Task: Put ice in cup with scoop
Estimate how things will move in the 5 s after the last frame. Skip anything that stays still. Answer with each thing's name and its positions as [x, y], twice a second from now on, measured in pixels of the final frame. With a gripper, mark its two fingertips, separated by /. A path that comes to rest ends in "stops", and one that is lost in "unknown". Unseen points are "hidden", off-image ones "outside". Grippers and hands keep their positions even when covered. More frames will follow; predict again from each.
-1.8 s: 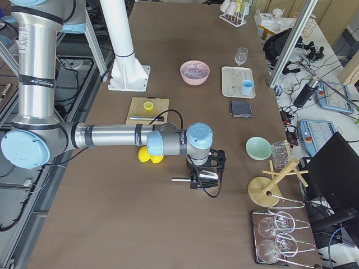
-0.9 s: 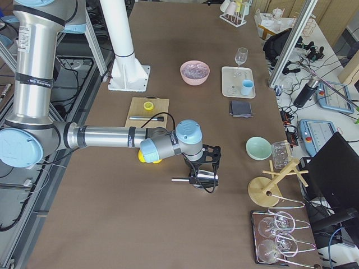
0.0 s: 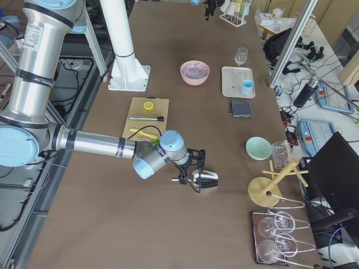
metal scoop: [200, 179] [200, 179] [200, 178] [200, 176] [200, 173] [203, 146] [207, 117] [209, 94] [204, 87] [199, 79] [195, 73]
robot's left gripper: [212, 16]/[207, 21] [213, 28]/[205, 31] [210, 44]/[200, 45] [210, 55]/[198, 56] [206, 64]/[195, 65] [205, 66]/[194, 66] [204, 66]/[193, 66] [202, 67]/[191, 67] [199, 68]/[188, 66] stops
robot's right gripper: [190, 163]/[187, 180] [183, 168]/[181, 184] [180, 171]/[179, 183] [178, 177]/[177, 182] [177, 173]/[177, 177] [185, 149]/[186, 152] [194, 124]/[197, 127] [201, 104]/[204, 105] [199, 84]/[202, 84] [192, 76]/[195, 76] [186, 76]/[190, 77]

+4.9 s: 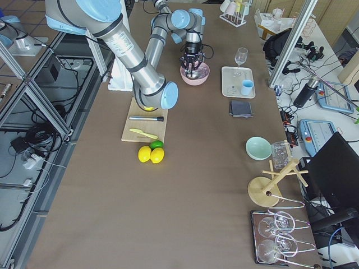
metal scoop: [195, 73] [195, 73] [194, 72] [195, 73] [196, 74] [198, 75] [199, 74] [201, 72] [209, 76] [218, 80] [229, 82]
robot's left gripper: [199, 68]/[187, 66] [199, 68]/[187, 66] [199, 68]/[187, 66] [199, 68]/[187, 66] [199, 68]/[187, 66] [199, 68]/[187, 67] [199, 68]/[187, 67] [199, 68]/[187, 67] [199, 68]/[187, 67] [200, 68]/[188, 66] [205, 61]/[194, 61]
robot's right gripper: [187, 77]/[191, 77] [185, 75]/[188, 76] [186, 76]/[189, 77] [187, 80]/[190, 80] [189, 84]/[192, 84] [190, 87]/[193, 87] [189, 85]/[192, 85] [190, 86]/[193, 86] [194, 86]/[197, 87] [206, 93]/[209, 95] [223, 96]/[226, 98]

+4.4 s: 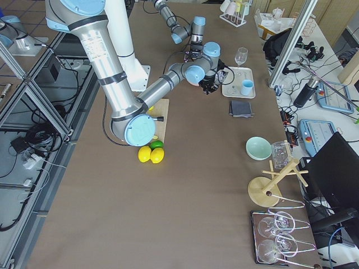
metal scoop: [217, 80] [228, 82] [239, 84] [244, 85] [244, 85] [245, 84] [245, 84] [245, 83] [235, 102] [222, 128] [210, 154]
robot's left gripper: [199, 68]/[188, 67] [204, 62]/[193, 62] [215, 49]/[204, 50] [226, 31]/[216, 36] [226, 9]/[219, 16] outside/[213, 0] outside outside outside stops
robot's right gripper: [204, 92]/[207, 93] [221, 96]/[224, 99] [231, 93]/[233, 95] [232, 92]/[235, 93] [231, 92]/[234, 93] [232, 88]/[235, 90] [233, 88]/[236, 89] [233, 87]/[237, 88] [226, 99]/[229, 101] [203, 123]/[204, 125] [186, 152]/[186, 155]

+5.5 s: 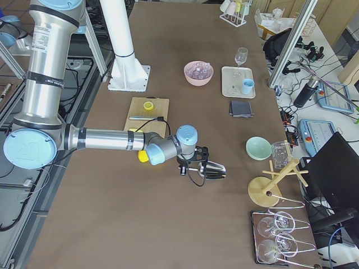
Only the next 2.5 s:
robot's right gripper: [183, 168]/[183, 171] [182, 168]/[182, 175] [182, 159]/[181, 175] [183, 165]/[182, 184] [179, 172]/[176, 192] [179, 174]/[176, 193]

